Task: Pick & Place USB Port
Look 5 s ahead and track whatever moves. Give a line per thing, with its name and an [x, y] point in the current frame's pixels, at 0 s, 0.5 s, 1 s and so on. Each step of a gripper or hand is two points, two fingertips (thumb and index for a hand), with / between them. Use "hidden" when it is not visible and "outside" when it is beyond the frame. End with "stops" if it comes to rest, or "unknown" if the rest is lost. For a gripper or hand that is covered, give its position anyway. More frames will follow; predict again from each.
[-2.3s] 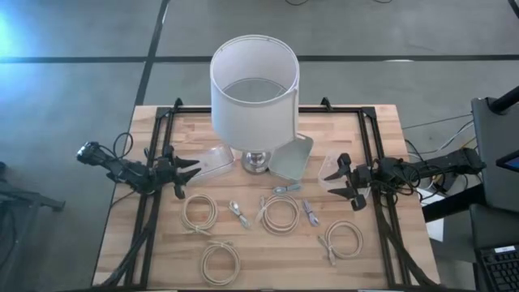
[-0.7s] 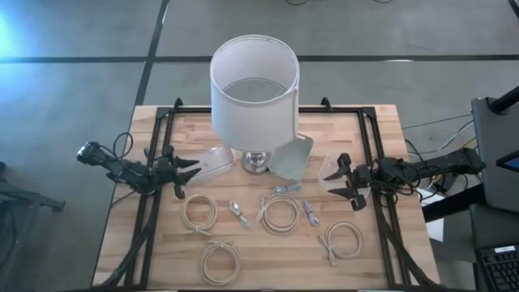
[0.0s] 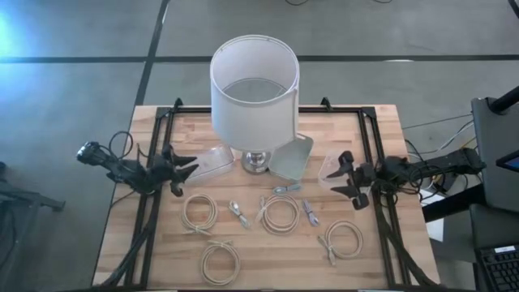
coiled beige cable: [200, 214] [200, 214] [200, 214] [200, 214] [200, 214] [200, 214] [200, 214] [201, 202] [201, 171] [196, 150] [193, 150]
robot's left gripper: [197, 158]/[199, 165] [190, 147]/[193, 153] [205, 163]/[206, 172] [215, 192]/[215, 200] [202, 219]/[202, 227] [198, 225]/[198, 234] [199, 222]/[197, 232] [206, 222]/[206, 225] [205, 186]/[205, 189] [199, 160]/[199, 163] [195, 161]/[195, 165]
robot's right gripper: [330, 188]/[327, 177] [336, 161]/[337, 151] [318, 164]/[319, 153] [300, 168]/[301, 157] stops

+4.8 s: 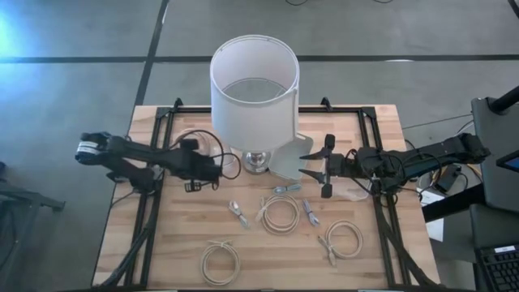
coiled beige cable: [193, 148] [194, 152] [195, 158] stops
coiled beige cable: [220, 263] [220, 263] [220, 263] [220, 263] [220, 263] [220, 263] [220, 263] [220, 263] [220, 262] [220, 254] [219, 213]
robot's left gripper: [195, 160]/[195, 164] [195, 161]/[195, 166] [196, 159]/[195, 167] [192, 158]/[190, 167] [193, 155]/[192, 164] [205, 175]/[204, 185] [224, 220]/[223, 231] [223, 235]/[224, 245] [223, 240]/[224, 250] [221, 237]/[221, 241] [219, 195]/[220, 199]

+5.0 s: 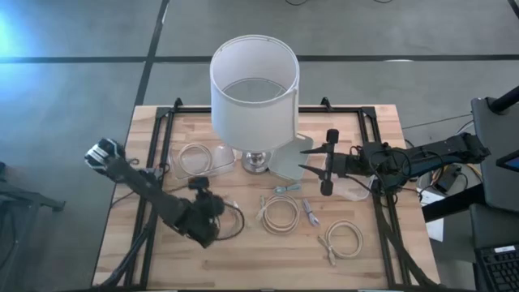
coiled beige cable: [219, 213] [215, 178] [215, 152] stops
robot's left gripper: [219, 195]/[220, 199] [205, 157]/[207, 160] [195, 132]/[198, 135] [199, 137]/[201, 140] [197, 136]/[202, 142] [204, 133]/[209, 141] [217, 144]/[222, 153] [228, 163]/[232, 173] [238, 176]/[239, 187] [235, 177]/[236, 188] [233, 178]/[234, 188]
robot's right gripper: [299, 164]/[300, 153] [299, 164]/[300, 154] [295, 168]/[295, 159] [292, 170]/[293, 160] [292, 170]/[293, 160] [292, 170]/[293, 160] [292, 172]/[293, 163] [294, 178]/[295, 169] [285, 197]/[284, 188] [274, 205]/[274, 196] [275, 205]/[275, 198]

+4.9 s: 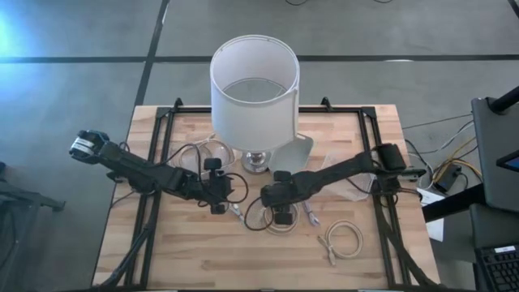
coiled beige cable: [279, 214] [279, 214] [279, 214] [284, 210] [293, 203] [303, 196] [323, 178] [336, 167] [339, 168] stops
robot's right gripper: [275, 205]/[275, 198] [277, 203]/[277, 197] [279, 203]/[278, 197] [280, 204]/[280, 203] [283, 202]/[283, 202] [307, 182]/[307, 181] [332, 163]/[332, 163] [345, 154]/[346, 154] [357, 159]/[357, 159] [355, 160]/[356, 160] [351, 170]/[355, 165]

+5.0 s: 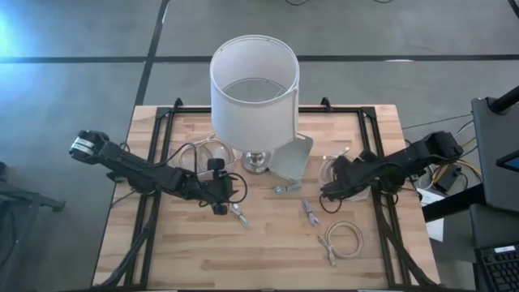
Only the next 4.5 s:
coiled beige cable: [342, 241] [342, 241] [342, 241] [342, 241] [343, 240] [337, 244] [328, 224] [324, 198] [329, 182] [335, 167]
human hand: outside outside outside outside outside [73, 200]/[79, 204] [85, 124]/[89, 131] [66, 62]/[70, 68] outside outside
robot's right gripper: [351, 170]/[355, 165] [337, 172]/[342, 166] [338, 211]/[342, 202] [348, 228]/[350, 219] [348, 225]/[350, 217] [341, 228]/[341, 227] [337, 214]/[337, 214] [330, 188]/[331, 187] [333, 167]/[334, 166] [346, 157]/[346, 157]

